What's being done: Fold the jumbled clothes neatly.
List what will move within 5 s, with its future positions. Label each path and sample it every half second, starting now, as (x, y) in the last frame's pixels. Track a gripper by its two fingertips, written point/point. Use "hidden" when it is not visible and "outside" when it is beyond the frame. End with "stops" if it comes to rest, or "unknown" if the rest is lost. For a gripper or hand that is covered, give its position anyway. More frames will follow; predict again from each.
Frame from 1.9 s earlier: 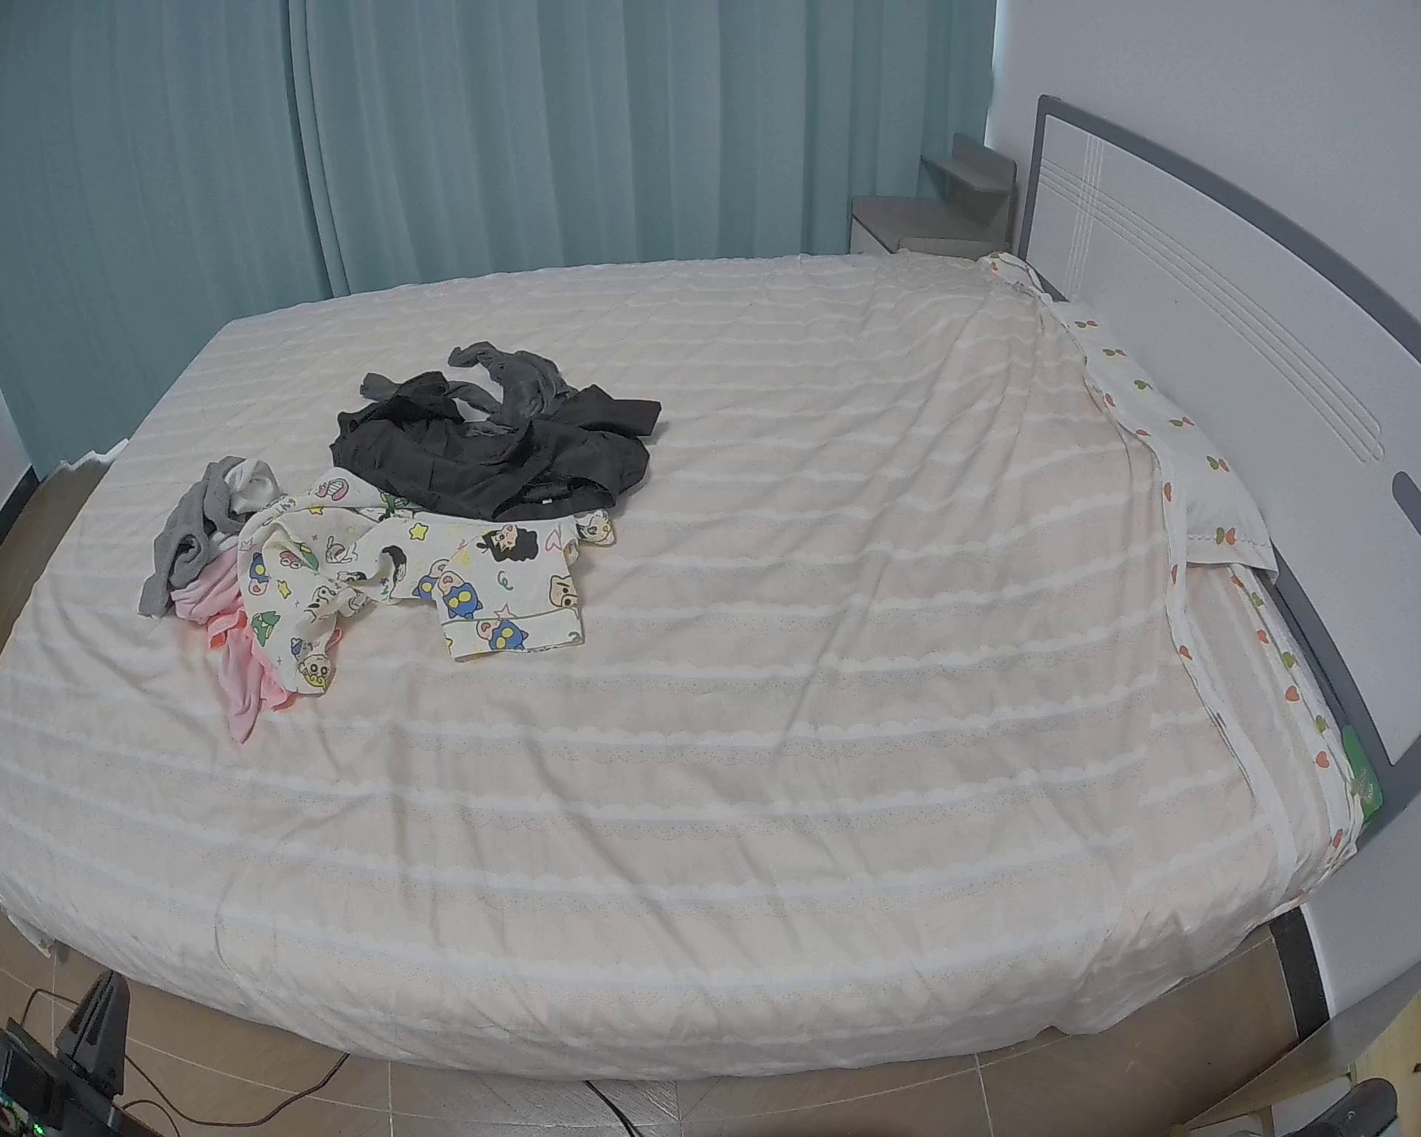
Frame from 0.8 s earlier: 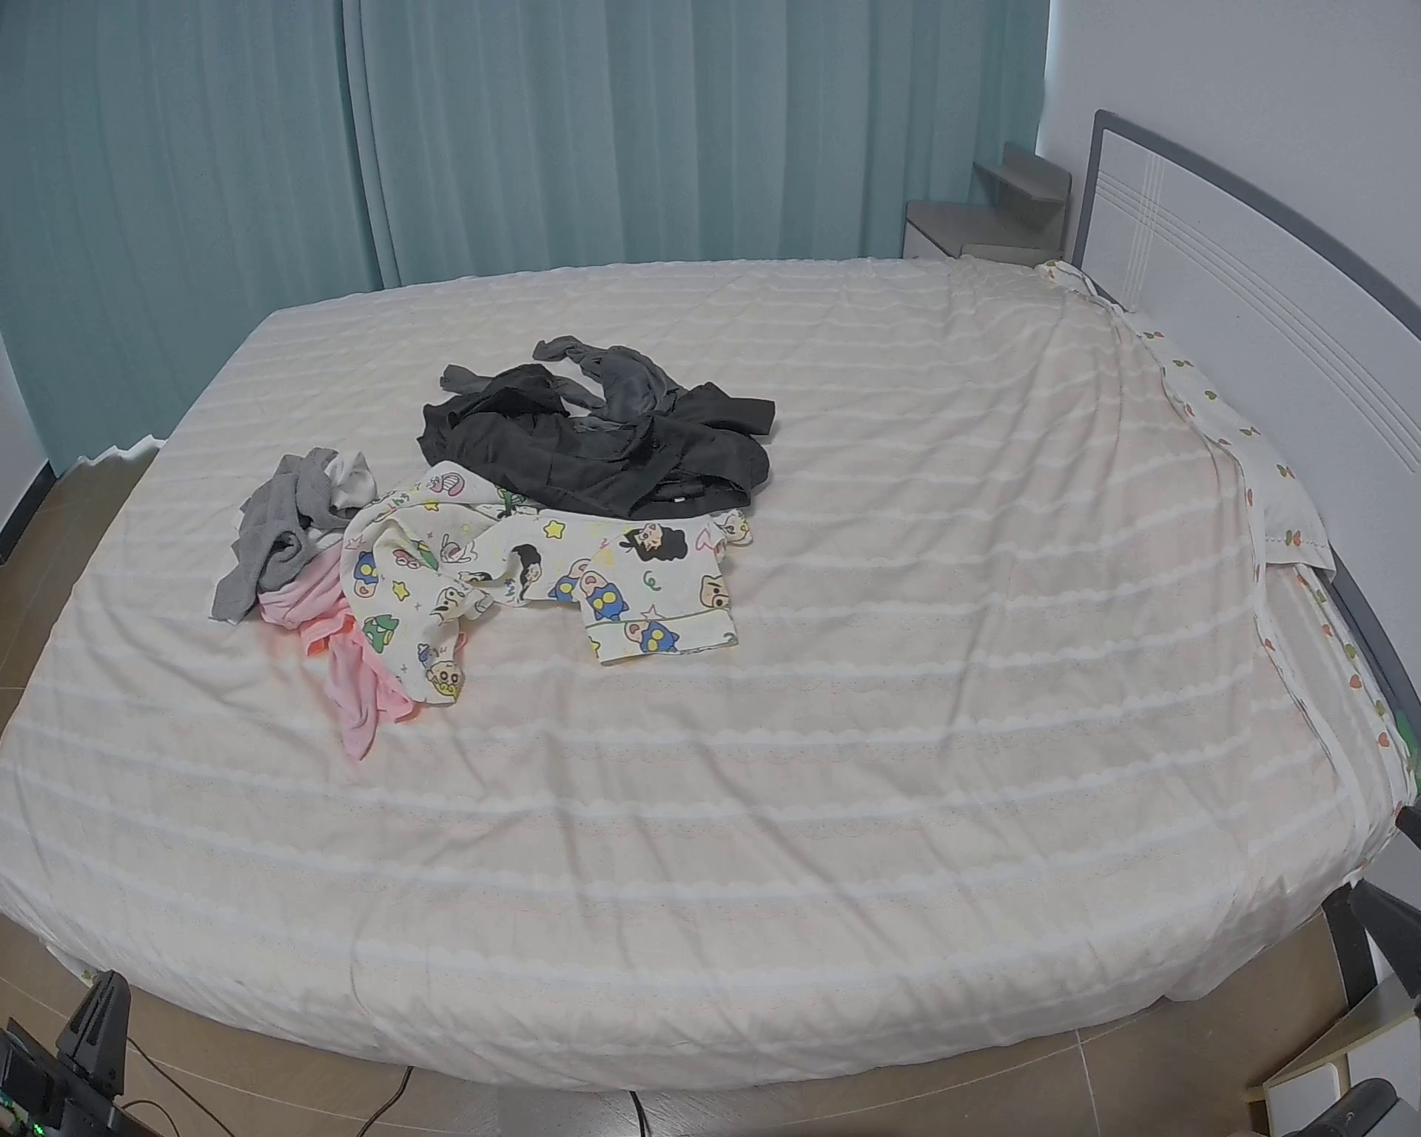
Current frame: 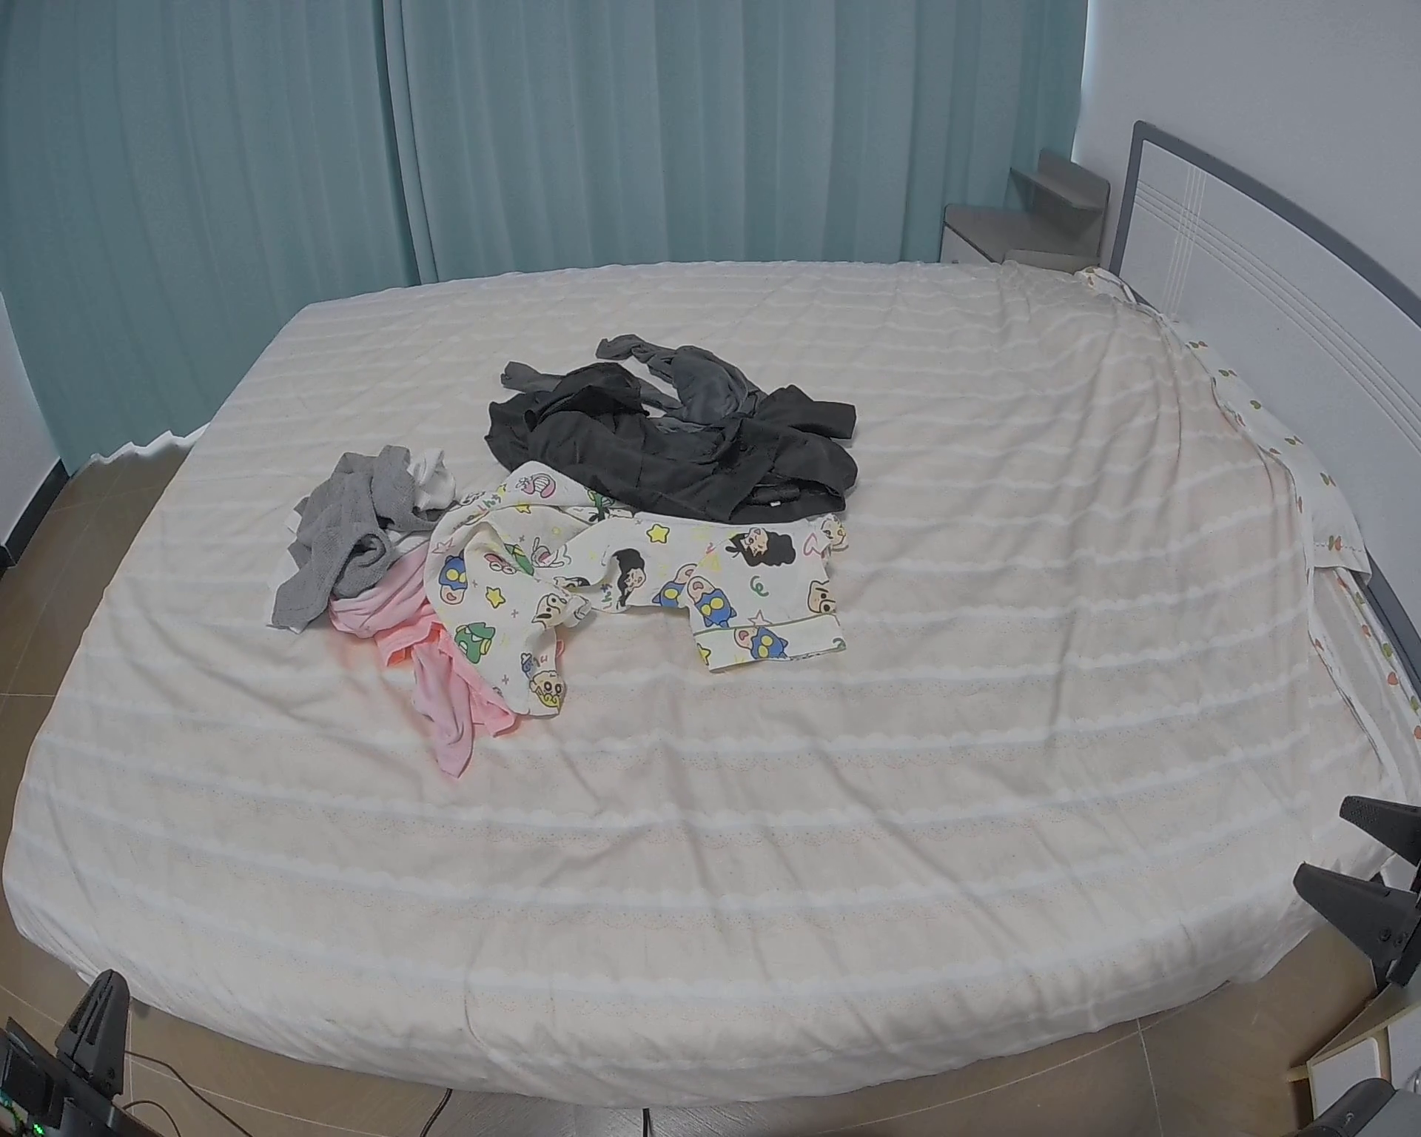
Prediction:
white cartoon-print pajama shirt: (622, 584) (617, 628) (614, 663) (608, 693) (608, 693) (608, 693) (606, 693) (604, 693) (611, 698) (622, 702) (640, 696)
robot's right gripper: (1301, 856)/(1344, 794) (1214, 852)/(1264, 794) (1009, 718)/(1085, 719) (838, 664)/(920, 683) (767, 701)/(851, 713) (768, 696)/(854, 700) (758, 671)/(843, 676) (757, 696)/(781, 698) (782, 732)/(786, 732) (794, 727)/(797, 727) (787, 655)/(790, 655)

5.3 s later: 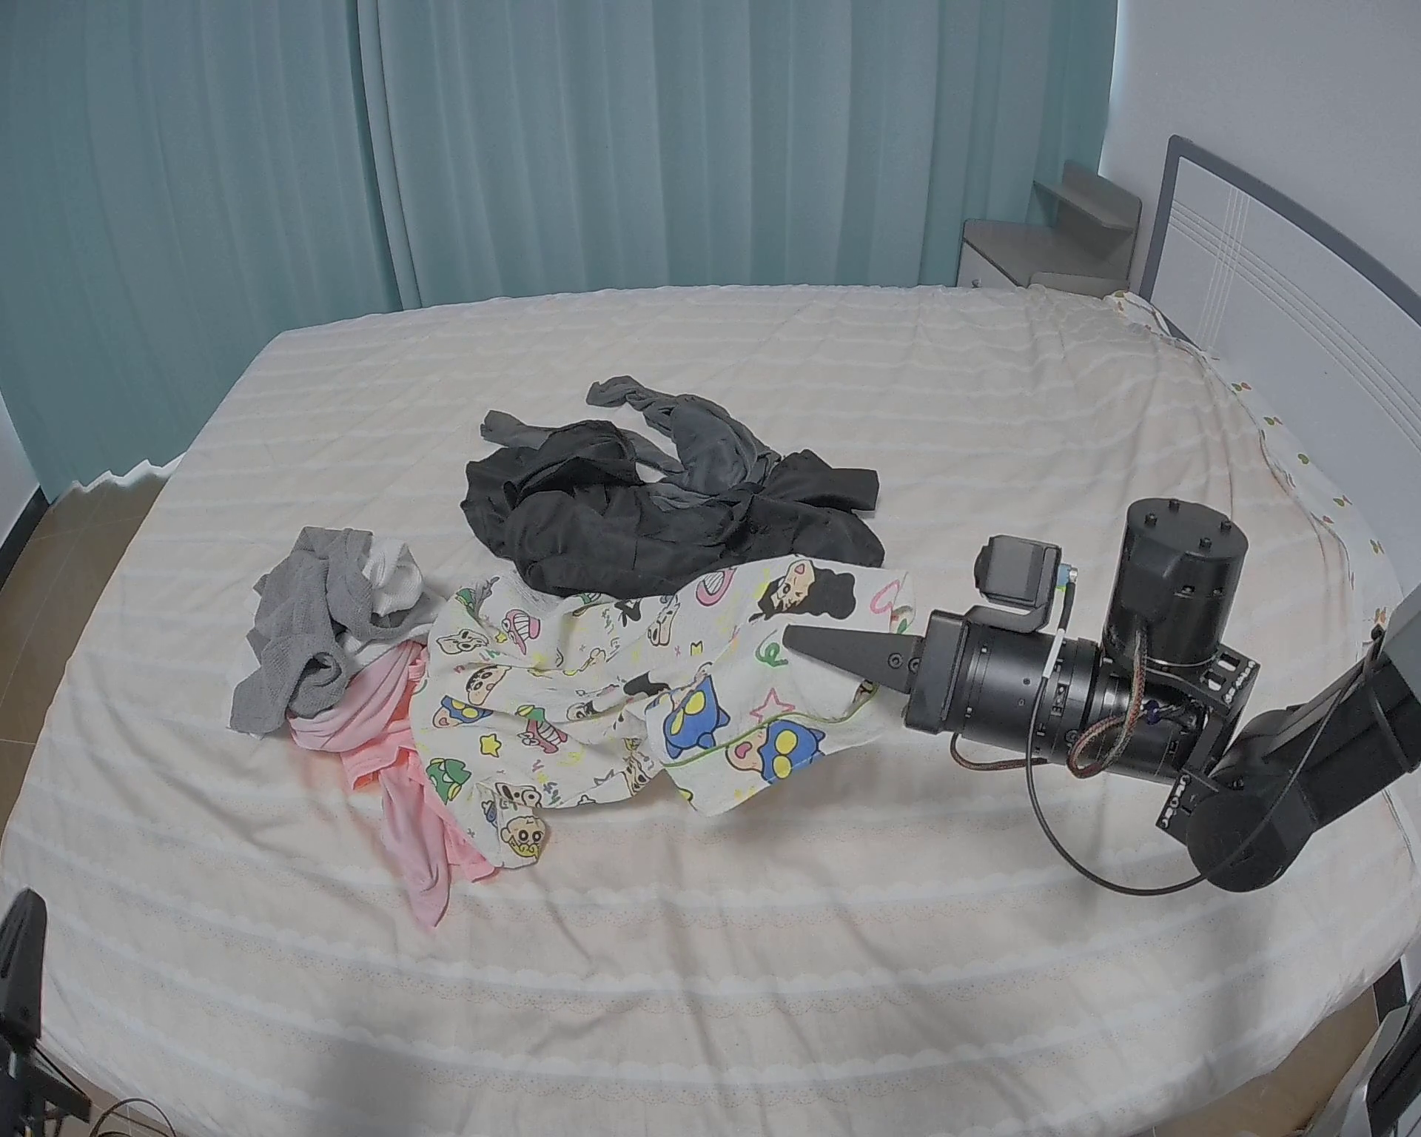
white cartoon-print pajama shirt: (651, 688) (655, 646) (710, 584) (724, 591) (724, 581) (724, 572) (732, 565) (745, 559) (752, 556) (759, 553) (763, 548)
robot's left gripper: (24, 887)/(27, 890) (235, 844)/(239, 849) (515, 895)/(519, 900) (642, 920)/(647, 925) (688, 909)/(693, 913) (723, 913)/(728, 916) (731, 902)/(736, 905) (710, 906)/(715, 909) (685, 907)/(691, 910) (714, 906)/(720, 908) (735, 905)/(740, 908)
robot's right gripper: (788, 610)/(791, 611) (785, 467)/(787, 469) (748, 284)/(750, 289) (740, 198)/(743, 205) (745, 192)/(748, 199) (746, 190)/(749, 197) (753, 169)/(756, 176) (783, 172)/(785, 179) (828, 195)/(830, 202) (831, 176)/(832, 183) (794, 138)/(795, 146)

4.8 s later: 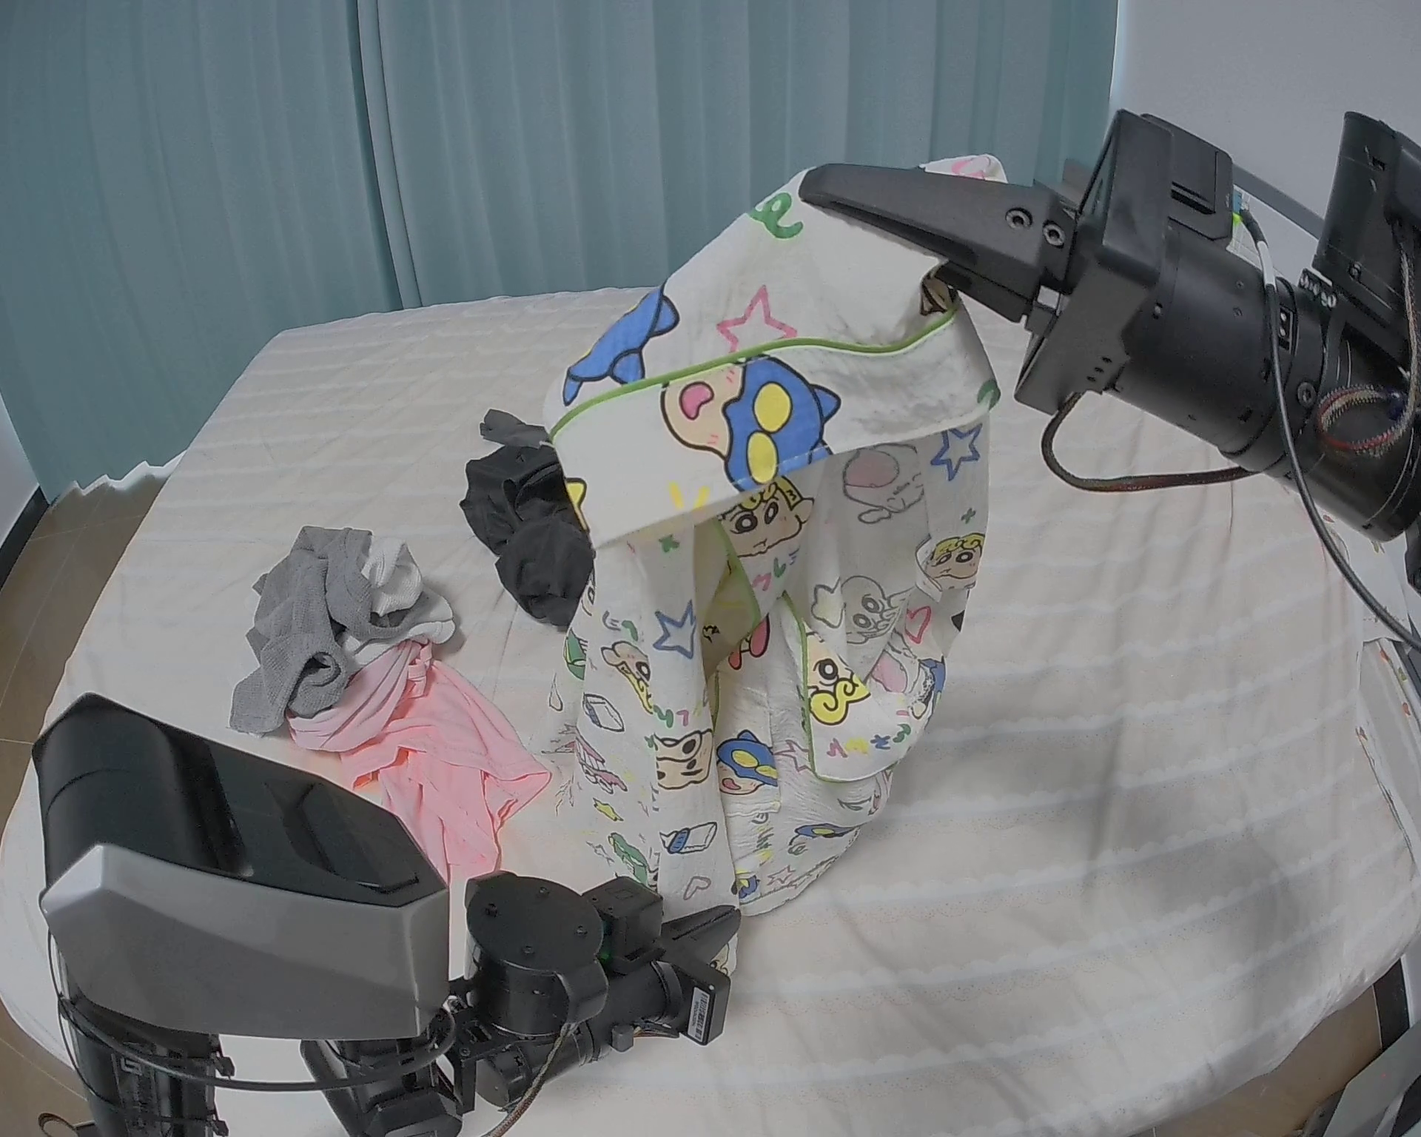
white cartoon-print pajama shirt: (764, 551) (763, 543) (761, 531) (758, 499) (759, 511) (767, 537) (770, 544) (769, 540) (770, 537) (799, 560) (871, 599)
robot's left gripper: (728, 906)/(733, 909) (739, 911)/(744, 913) (760, 922)/(766, 925) (762, 903)/(768, 905) (658, 977)/(731, 1021) (615, 969)/(731, 1060) (590, 904)/(710, 984) (660, 859)/(773, 920) (703, 883)/(709, 886) (642, 912)/(646, 915) (527, 712)/(533, 714)
robot's right gripper: (809, 143)/(810, 151) (804, 141)/(805, 150) (823, 73)/(823, 83) (825, 25)/(825, 36) (821, 71)/(821, 81) (814, 110)/(815, 119) (812, 115)/(812, 124) (809, 107)/(810, 115) (805, 109)/(806, 118) (899, 177)/(900, 185) (1118, 266)/(1119, 271)

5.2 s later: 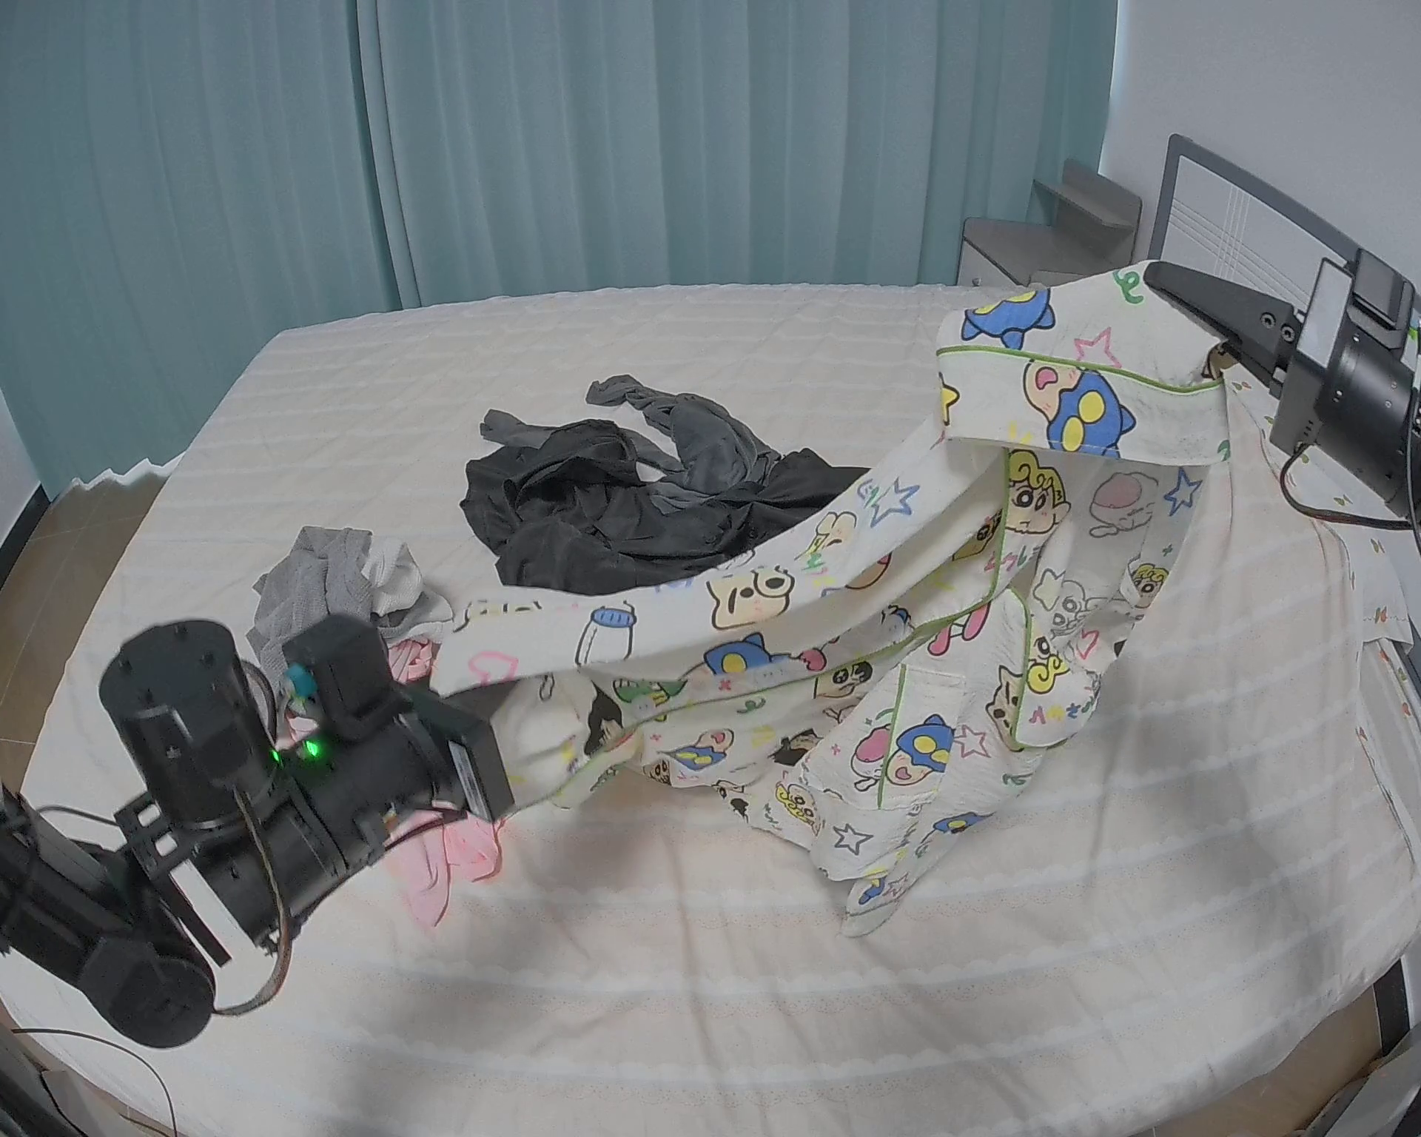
white cartoon-print pajama shirt: (899, 615) (837, 567) (802, 537) (807, 546) (799, 589) (809, 578) (820, 594) (828, 616) (828, 608) (824, 589) (824, 608)
robot's left gripper: (502, 613)/(507, 614) (354, 301)/(360, 300) (340, 326)/(346, 325) (336, 352)/(341, 350) (330, 375)/(335, 374) (339, 396)/(344, 395) (357, 424)/(362, 422) (365, 439)/(371, 438) (367, 457)/(373, 456) (346, 462)/(351, 462) (299, 458)/(304, 457)
robot's right gripper: (1170, 248)/(1171, 252) (1284, 252)/(1284, 256) (1306, 266)/(1306, 270) (1314, 266)/(1313, 270) (1312, 287)/(1312, 290) (1311, 298)/(1310, 302) (1313, 299)/(1313, 302) (1324, 304)/(1323, 308) (1333, 305)/(1333, 309) (1347, 298)/(1346, 302) (1391, 314)/(1390, 318)

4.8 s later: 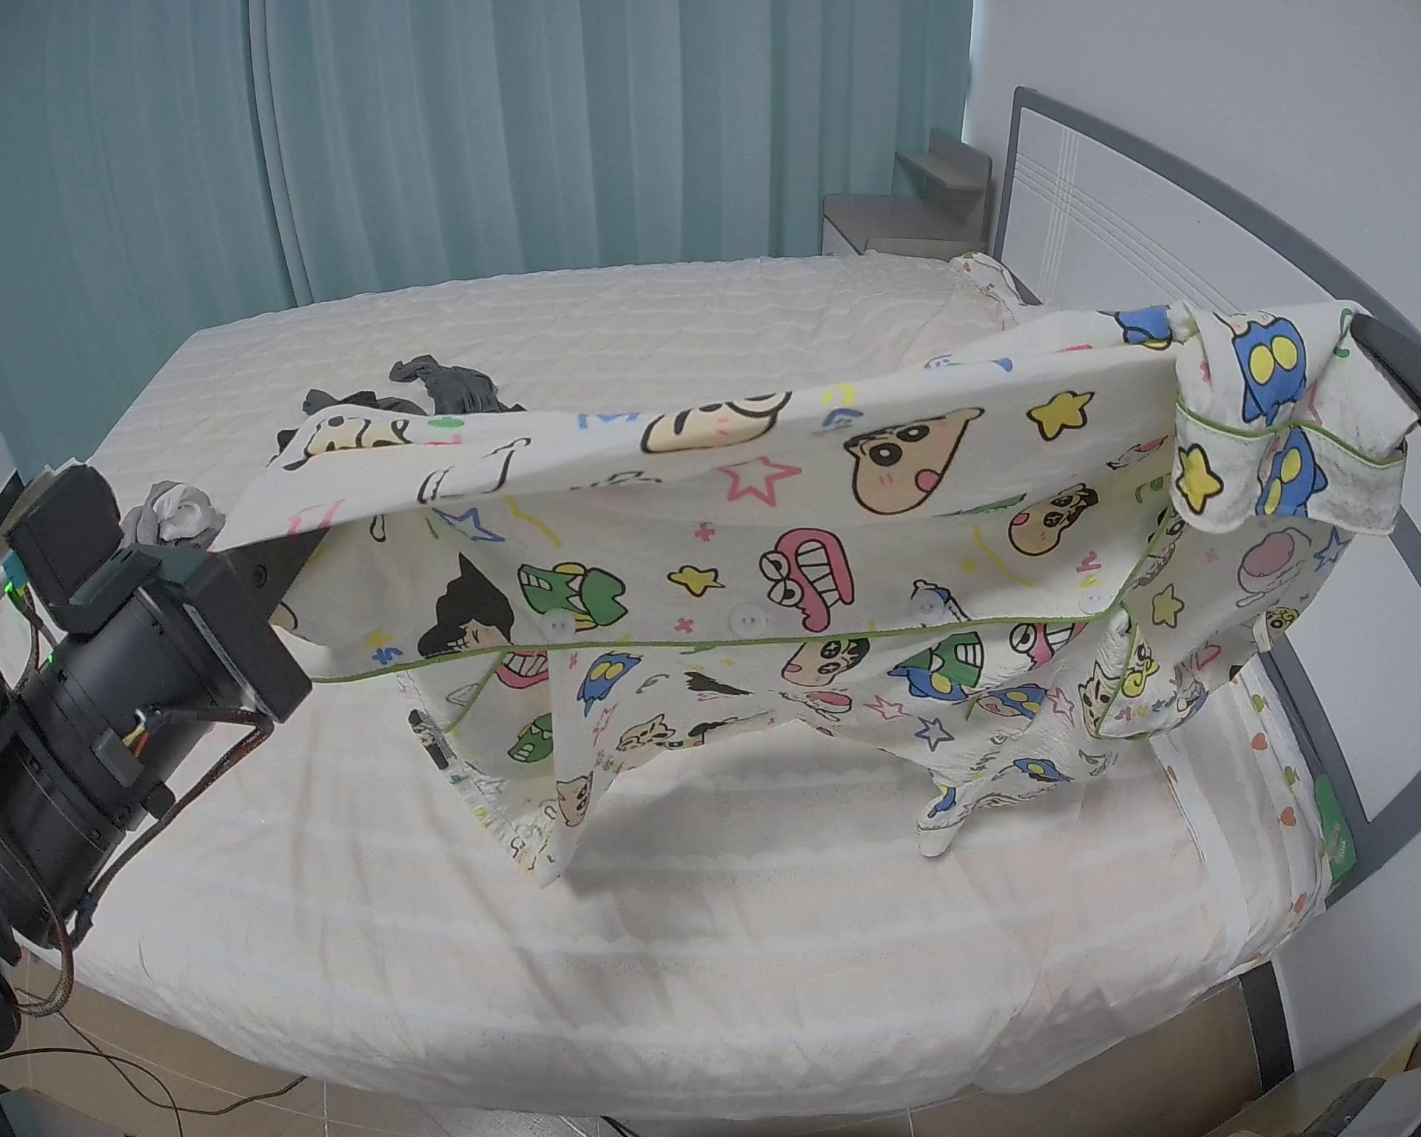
white cartoon-print pajama shirt: (821, 577) (828, 654) (835, 731) (844, 771) (855, 786) (849, 801) (843, 815) stops
robot's left gripper: (316, 464)/(321, 463) (304, 526)/(309, 526) (378, 702)/(383, 703) (475, 606)/(480, 606) (560, 603)/(566, 603) (598, 618)/(603, 618) (600, 629)/(610, 627) (530, 629)/(625, 608) (470, 608)/(557, 576) (432, 641)/(519, 608) (498, 807)/(595, 775)
robot's right gripper: (1370, 310)/(1369, 313) (1379, 345)/(1378, 349) (1268, 451)/(1269, 454) (1211, 469)/(1212, 472) (1171, 471)/(1173, 473) (1122, 501)/(1124, 504) (1088, 533)/(1093, 537) (1050, 464)/(1078, 535) (1121, 405)/(1120, 492) (1111, 482)/(1122, 571) (1167, 546)/(1188, 639)

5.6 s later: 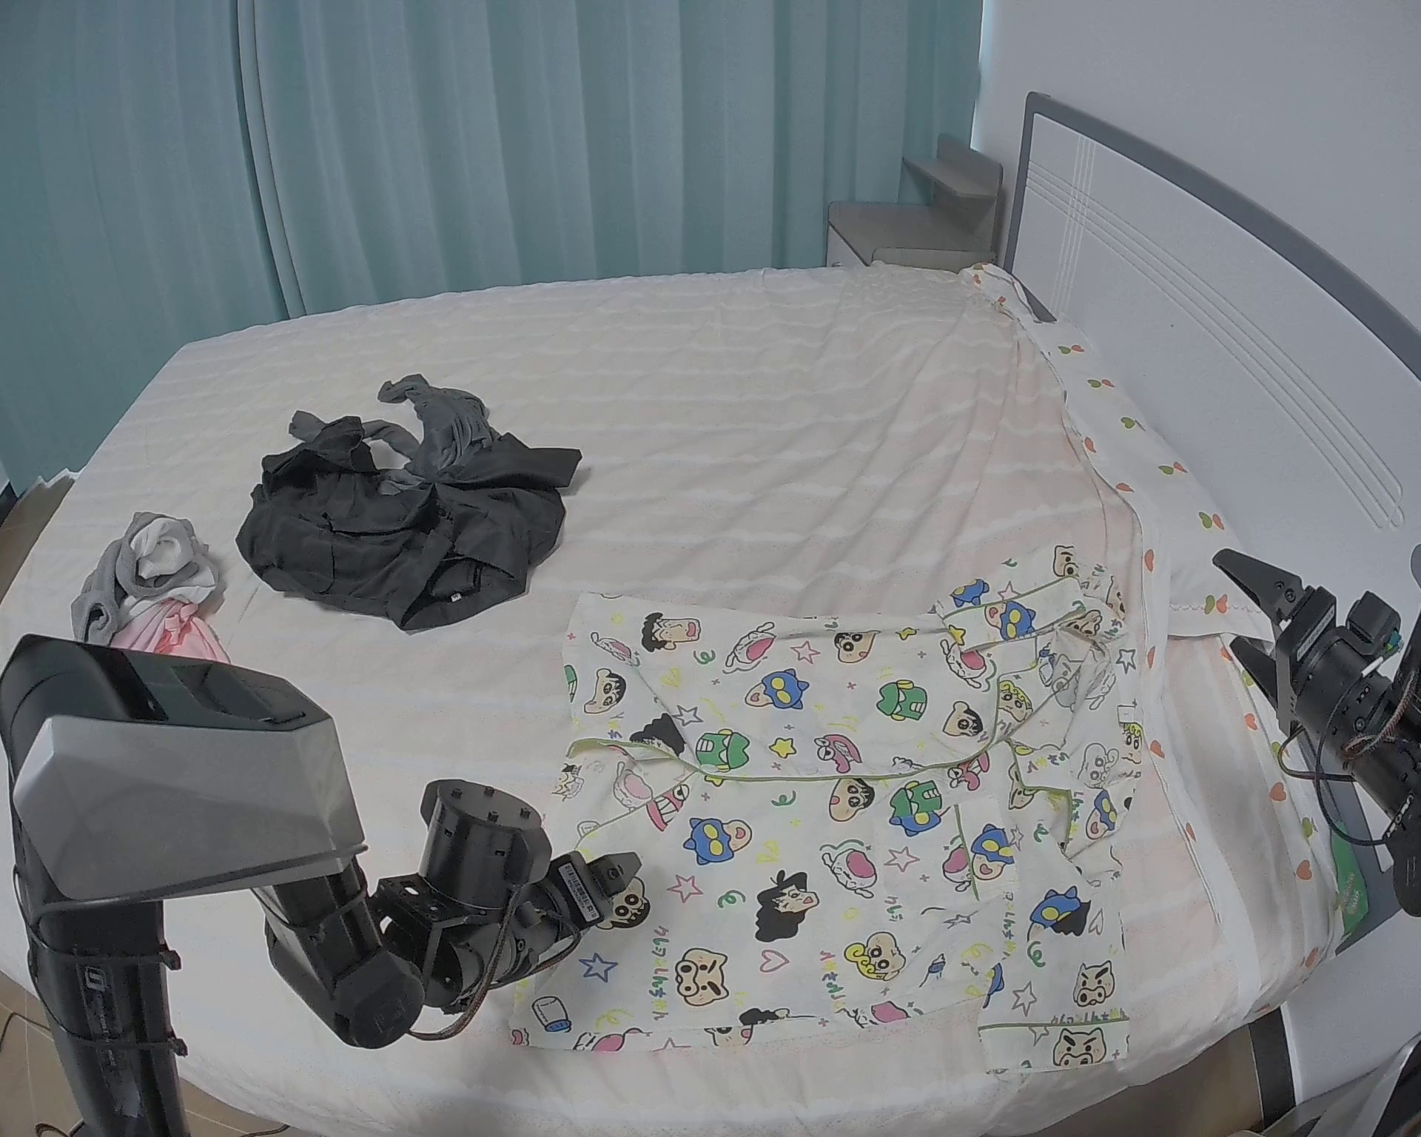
robot's left gripper: (538, 901)/(629, 856) (553, 883)/(637, 830) (595, 861)/(603, 856) (573, 844)/(577, 841) (533, 812)/(537, 810) (526, 782)/(531, 781) (492, 786)/(550, 771) (456, 845)/(542, 806) (441, 948)/(511, 894) (435, 965)/(502, 910) (439, 966)/(505, 911)
robot's right gripper: (1223, 549)/(1238, 632) (1225, 551)/(1239, 634) (1221, 553)/(1235, 636) (1226, 549)/(1238, 632) (1229, 545)/(1241, 628) (1230, 543)/(1241, 627) (1232, 550)/(1244, 632) (1183, 671)/(1213, 730) (1136, 694)/(1174, 734) (1109, 711)/(1148, 739) (1099, 734)/(1114, 744)

